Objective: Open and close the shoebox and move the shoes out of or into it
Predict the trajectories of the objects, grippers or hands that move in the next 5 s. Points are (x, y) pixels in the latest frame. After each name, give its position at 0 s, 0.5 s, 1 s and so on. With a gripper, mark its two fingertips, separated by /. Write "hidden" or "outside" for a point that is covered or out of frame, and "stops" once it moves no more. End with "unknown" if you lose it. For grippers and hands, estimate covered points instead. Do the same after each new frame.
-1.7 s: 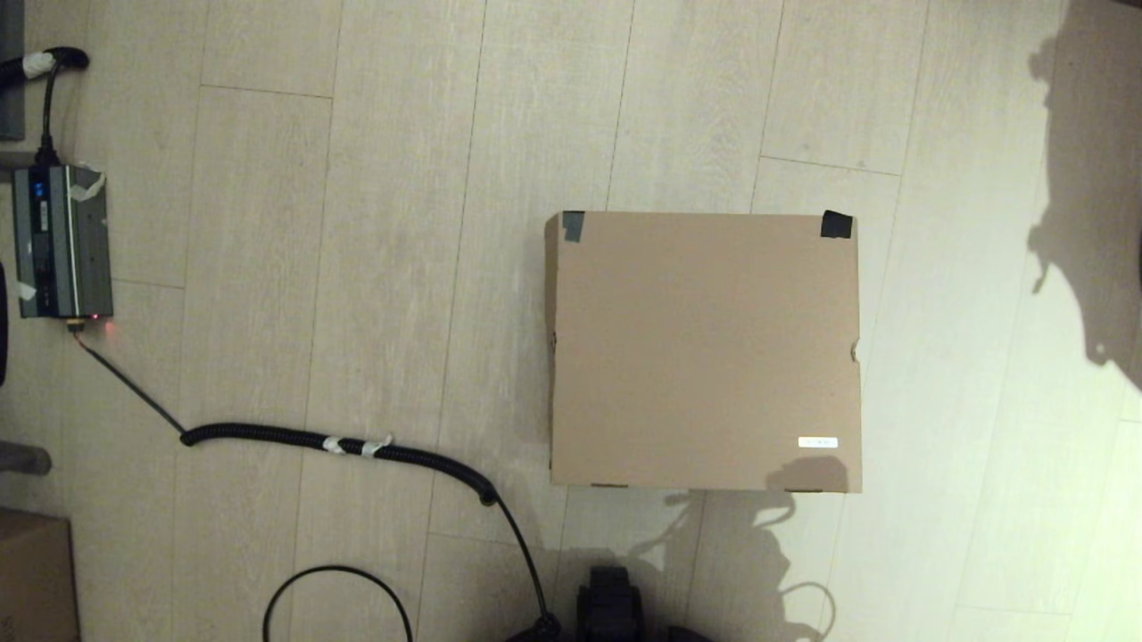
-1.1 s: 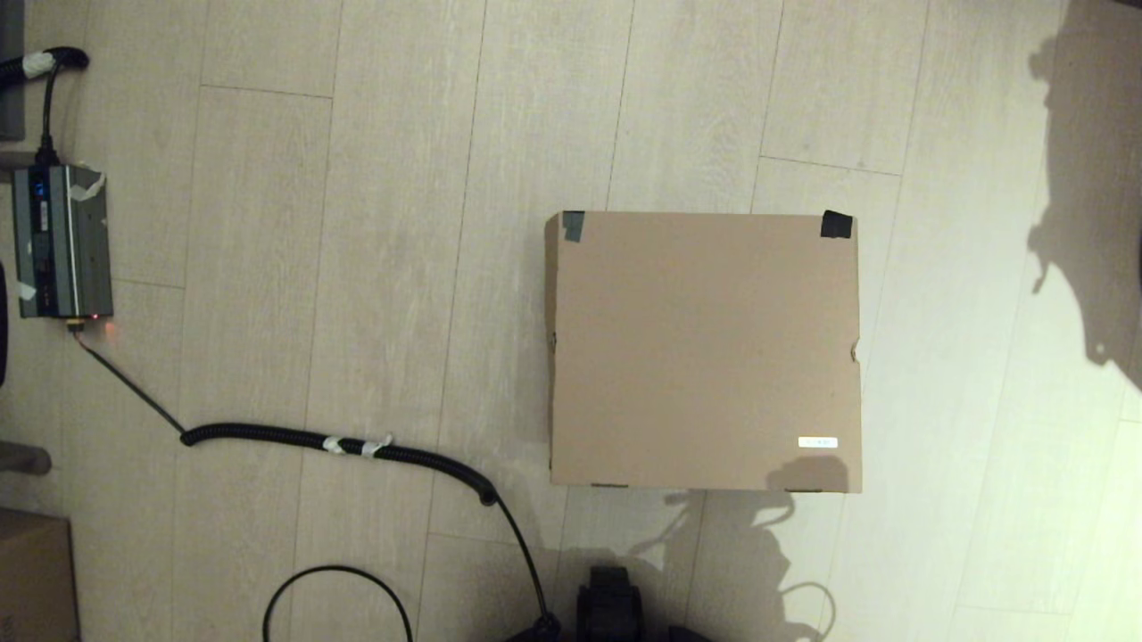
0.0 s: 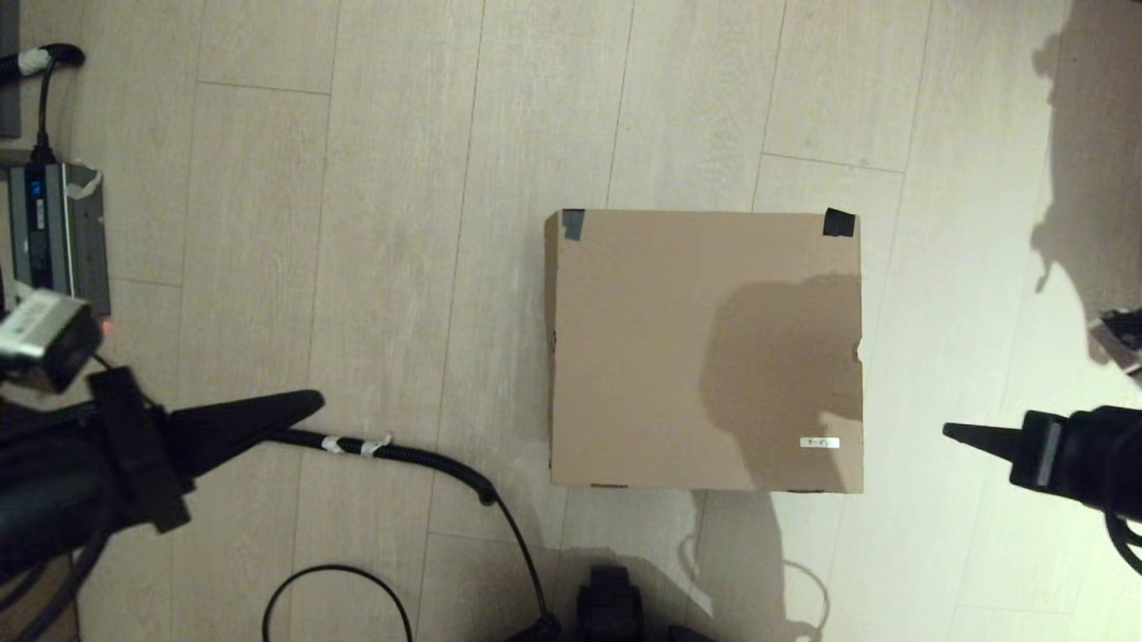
brown cardboard shoebox: (705, 351) (705, 351) (705, 351) (705, 351) (706, 353) (713, 358) (726, 354) (742, 343) (757, 333) (762, 325) (758, 321)
robot's left gripper: (299, 404)/(300, 402) (413, 420)/(413, 418) (447, 437)/(448, 436) (438, 448)/(439, 446) (432, 451)/(433, 450) (430, 450)/(431, 449) (431, 446)/(432, 444) (496, 466)/(497, 464) (533, 411)/(534, 409) (555, 369)/(555, 367) (564, 338)/(564, 337)
robot's right gripper: (945, 429)/(947, 430) (895, 421)/(897, 422) (877, 438)/(879, 439) (841, 435)/(842, 436) (836, 439)/(837, 440) (845, 430)/(846, 430) (877, 407)/(878, 407) (911, 332)/(912, 333) (915, 306)/(916, 307) (914, 305)/(915, 306) (959, 267)/(961, 269)

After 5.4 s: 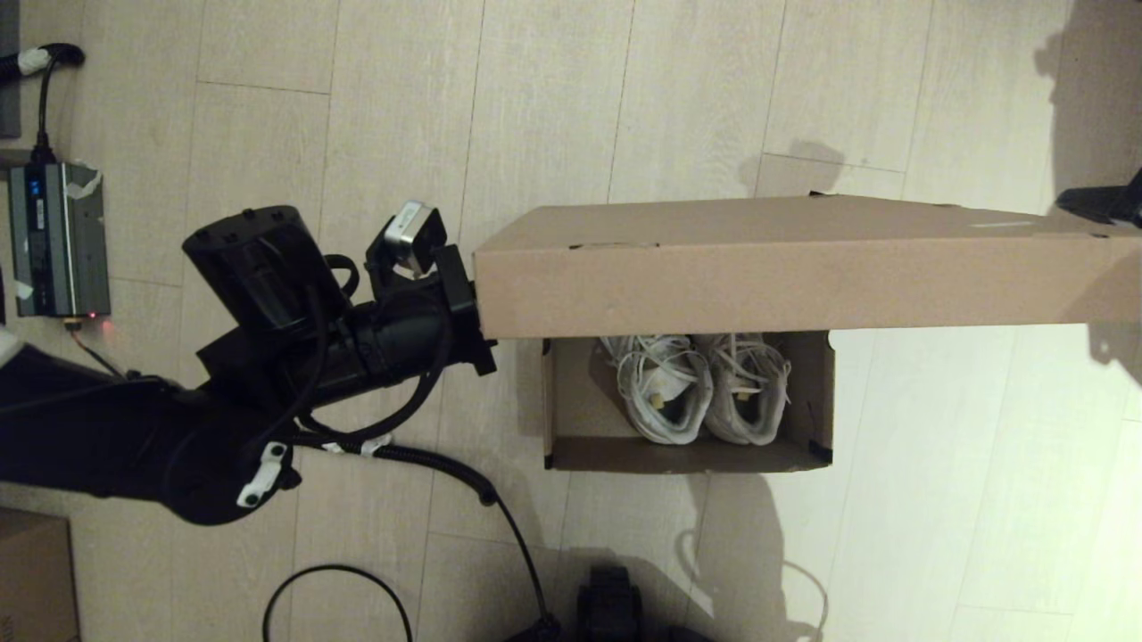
brown cardboard shoebox: (749, 310) (738, 218) (705, 221) (691, 232) stops
robot's left gripper: (567, 301)/(567, 299) (543, 223)/(543, 221) (525, 159)/(525, 157) (459, 276)/(459, 273) (399, 301)/(400, 301) (204, 309)/(206, 309) (163, 359)/(165, 359) (166, 364)/(168, 364) (173, 404)/(175, 404) (166, 448)/(168, 449) (144, 445)/(147, 445)
robot's right gripper: (1064, 201)/(1066, 203) outside outside (1057, 295)/(1061, 295) (825, 311)/(828, 311) (752, 426)/(755, 426) (710, 433)/(723, 428) (692, 420)/(747, 402) (666, 416)/(721, 402) (683, 410)/(701, 406) (711, 384)/(730, 379)

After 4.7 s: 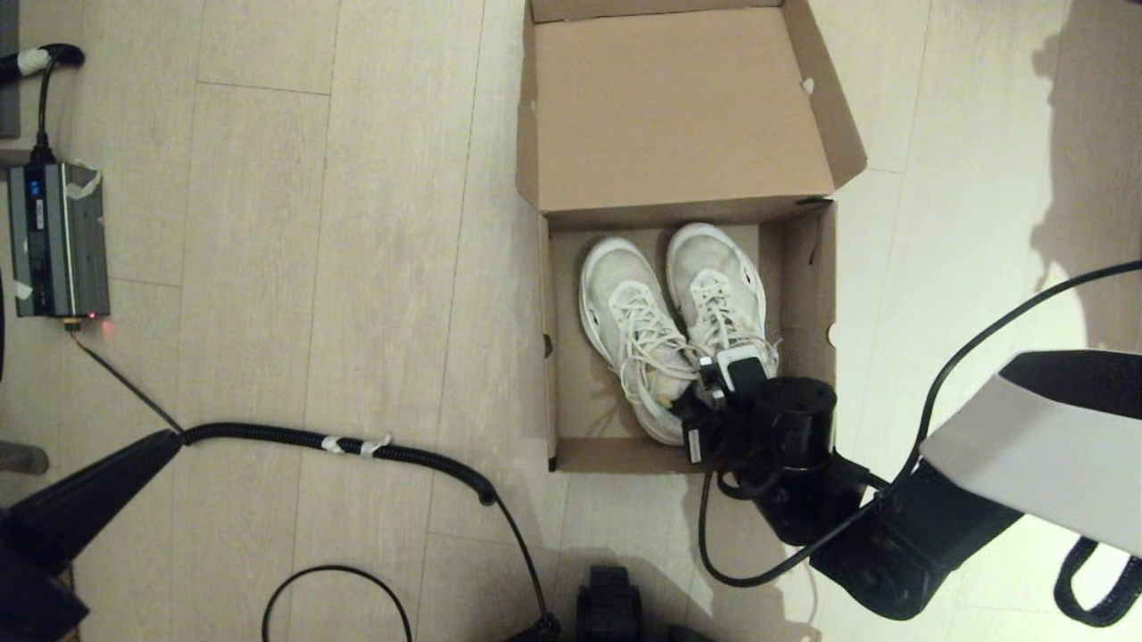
brown cardboard shoebox: (691, 230) (687, 225) (685, 219) (685, 219) (685, 219) (685, 219) (685, 219) (685, 219) (685, 219) (685, 219) (666, 221)
white sneaker: (642, 341) (669, 332) (717, 275) (962, 134) (977, 158) (961, 191) (916, 206) (905, 212) stops
white sneaker: (728, 330) (758, 317) (835, 268) (1093, 142) (1101, 160) (1076, 185) (1008, 227) (985, 250) stops
robot's left gripper: (159, 448)/(162, 448) (132, 459)/(134, 460) (114, 513)/(117, 514) (92, 474)/(94, 475) (104, 450)/(105, 450) (129, 409)/(130, 409) (145, 412)/(146, 411) (142, 406)/(144, 405) (146, 400)/(148, 400) (152, 406)/(153, 406) (154, 409)/(156, 408)
robot's right gripper: (693, 401)/(711, 397) (727, 376)/(748, 370) (808, 315)/(831, 312) (1077, 166)/(1107, 167) outside (1033, 210)/(1060, 211) (991, 240)/(1058, 240) (950, 223)/(1045, 223) (908, 228)/(911, 228) (845, 258)/(848, 258) (818, 308)/(821, 308)

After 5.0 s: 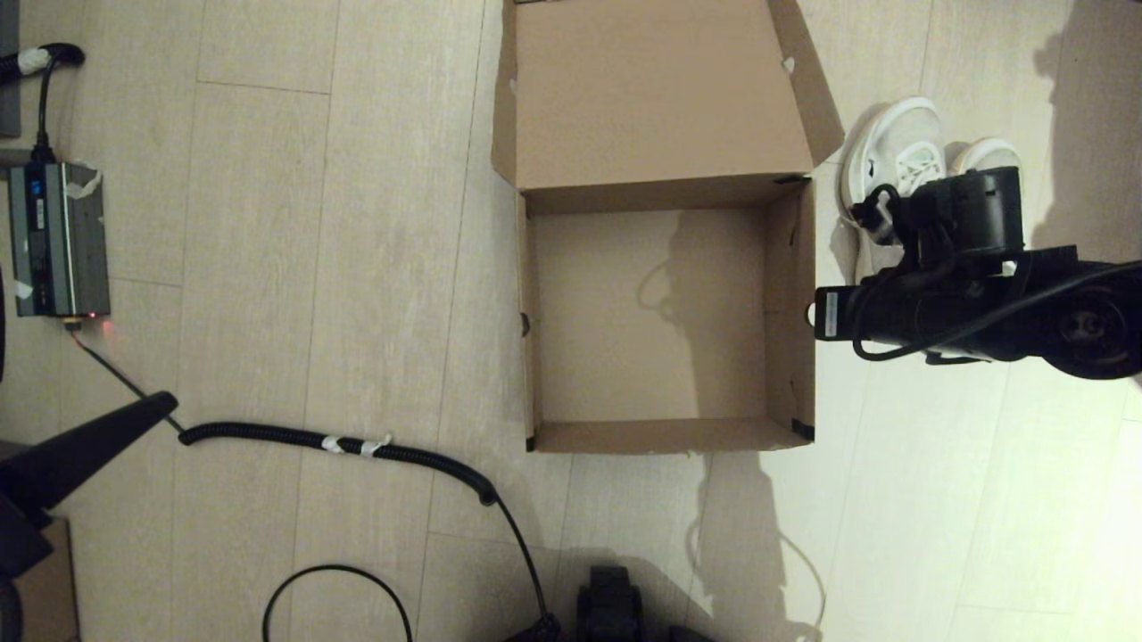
robot's right gripper: (818, 308)/(821, 308) (836, 337)/(839, 337) (817, 323)/(819, 323) (805, 329)/(808, 329) (807, 329)/(809, 329) (808, 317)/(811, 317) (814, 323)/(816, 322) (820, 326)/(823, 326) (816, 330)/(818, 329) (818, 340)/(820, 340) (821, 370)/(823, 370)

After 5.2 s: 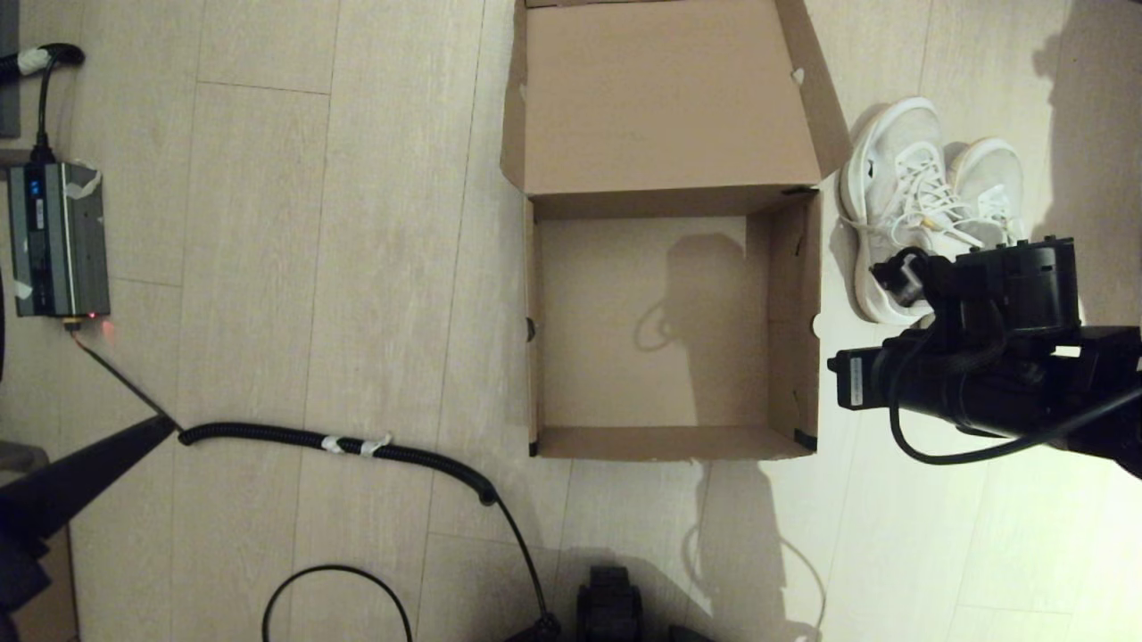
white sneaker: (905, 212) (905, 212) (905, 212) (905, 212) (905, 212) (905, 213) (905, 217) (900, 225) (909, 225) (934, 216) (966, 207)
white sneaker: (985, 250) (985, 250) (985, 250) (985, 250) (985, 250) (986, 253) (985, 257) (980, 260) (994, 256) (1025, 248) (1058, 246)
robot's left gripper: (150, 431)/(152, 430) (152, 433)/(154, 432) (163, 448)/(165, 447) (169, 459)/(170, 459) (141, 475)/(144, 475) (95, 515)/(99, 515) (87, 595)/(91, 596) (84, 602)/(88, 602) (83, 603)/(87, 603) (102, 617)/(105, 618) (121, 628)/(125, 629)
robot's right gripper: (829, 363)/(831, 363) (854, 293)/(857, 293) (893, 277)/(896, 277) (968, 262)/(1018, 264) (978, 272)/(1058, 279) (962, 277)/(1044, 286) (928, 282)/(1004, 300) (929, 294)/(971, 304) (936, 304)/(956, 309) (979, 284)/(1002, 289) (1082, 254)/(1110, 261)

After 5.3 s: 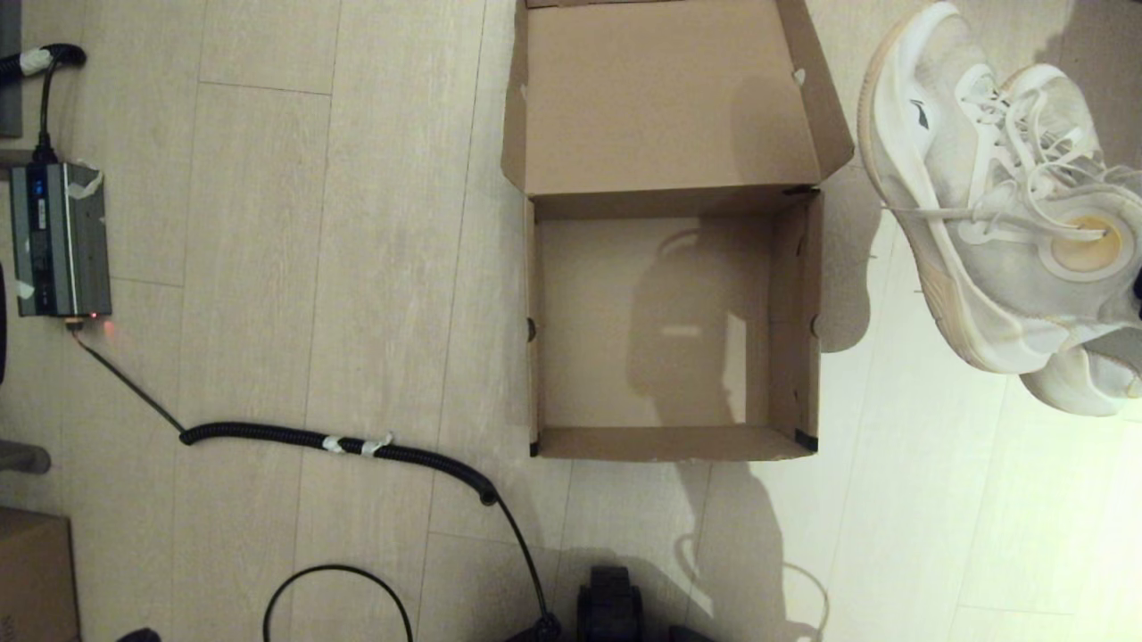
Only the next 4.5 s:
white sneaker: (989, 202) (858, 204) (740, 289) (661, 306) (651, 300) (636, 304) (637, 321) (623, 333) stops
white sneaker: (1080, 246) (964, 229) (842, 298) (759, 317) (742, 309) (723, 313) (721, 327) (707, 335) stops
robot's left gripper: (126, 630)/(130, 631) (130, 634)/(133, 635) (122, 622)/(125, 623) (125, 625)/(128, 626) (126, 633)/(129, 634) outside outside outside outside (242, 415)/(244, 415)
robot's right gripper: (1071, 279)/(1098, 286) (937, 278)/(963, 279) (833, 354)/(858, 348) (750, 369)/(773, 364) (727, 357)/(748, 352) (703, 361)/(724, 357) (709, 376)/(729, 372) (698, 381)/(756, 370) (790, 326)/(868, 322) (876, 257)/(878, 258)

